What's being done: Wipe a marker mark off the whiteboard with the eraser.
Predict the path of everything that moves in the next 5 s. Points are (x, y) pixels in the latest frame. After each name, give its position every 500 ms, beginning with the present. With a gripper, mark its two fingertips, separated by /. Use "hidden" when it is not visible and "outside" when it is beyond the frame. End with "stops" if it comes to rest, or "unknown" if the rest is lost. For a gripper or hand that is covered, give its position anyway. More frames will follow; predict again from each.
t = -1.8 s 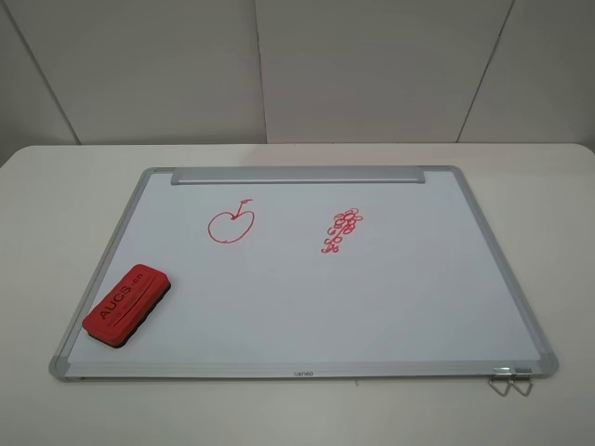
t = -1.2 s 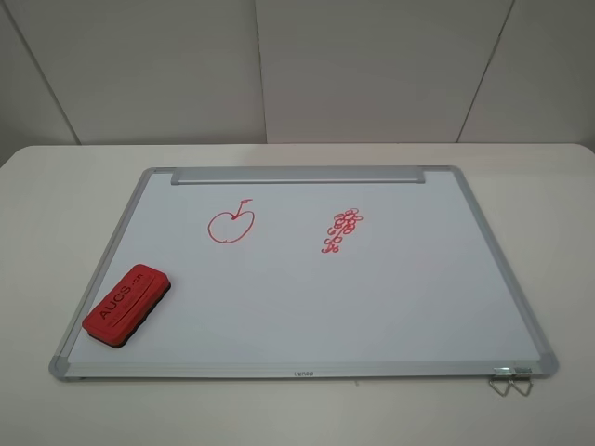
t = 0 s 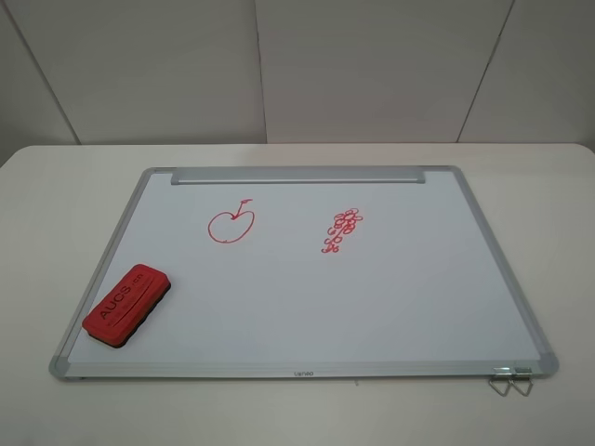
red whiteboard eraser: (126, 305) (126, 305) (126, 305) (126, 305) (126, 305) (126, 305) (126, 305) (125, 304) (125, 304) (134, 271) (162, 214)
black robot gripper: outside (45, 271)/(74, 292) (113, 284)/(147, 305) (112, 267)/(145, 286) (104, 292)/(138, 312) (109, 292)/(145, 313) (112, 292)/(148, 313) (112, 293)/(146, 312) (112, 293)/(144, 311) (120, 261)/(155, 276) (147, 206)/(185, 218)

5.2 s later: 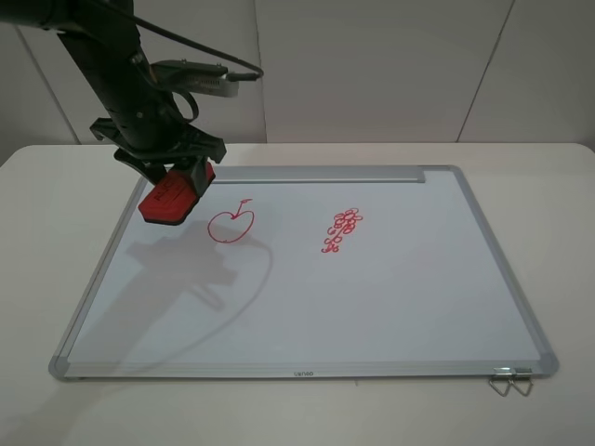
red whiteboard eraser: (178, 190) (169, 198) (180, 206) (195, 212) (200, 223) (204, 227) (206, 226) (211, 225) (242, 228) (280, 242) (255, 230)
black robot gripper: (161, 184)/(200, 195) (154, 189)/(191, 205) (166, 196)/(200, 211) (182, 203)/(214, 218) (187, 213)/(218, 227) (191, 217)/(221, 231) (193, 215)/(223, 229) (198, 215)/(228, 229) (230, 219)/(261, 234) (267, 233)/(299, 249) (241, 224)/(275, 237)

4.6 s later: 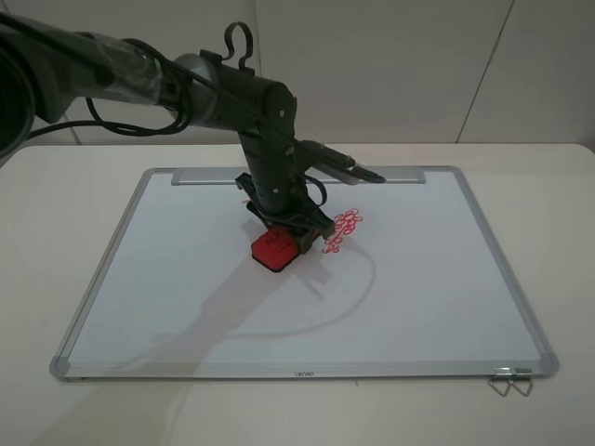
red whiteboard eraser: (284, 243) (251, 229) (218, 214) (228, 212) (268, 217) (257, 228) (216, 234) (174, 282) (149, 305) (140, 298) (140, 298)
black robot gripper: (271, 235)/(304, 251) (237, 222)/(271, 235) (202, 210)/(237, 218) (212, 206)/(248, 216) (253, 209)/(287, 223) (241, 220)/(276, 234) (198, 227)/(240, 241) (155, 277)/(201, 285) (130, 300)/(178, 306) (119, 293)/(171, 298) (114, 289)/(177, 294)

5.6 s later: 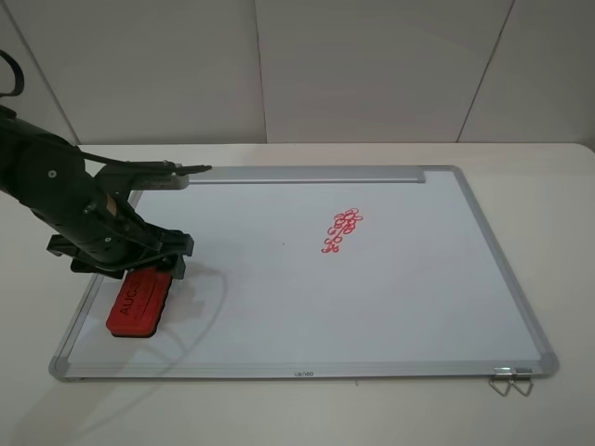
black robot gripper: (113, 274)/(180, 278) (80, 195)/(137, 198) (0, 149)/(26, 151) outside outside outside outside outside outside outside outside

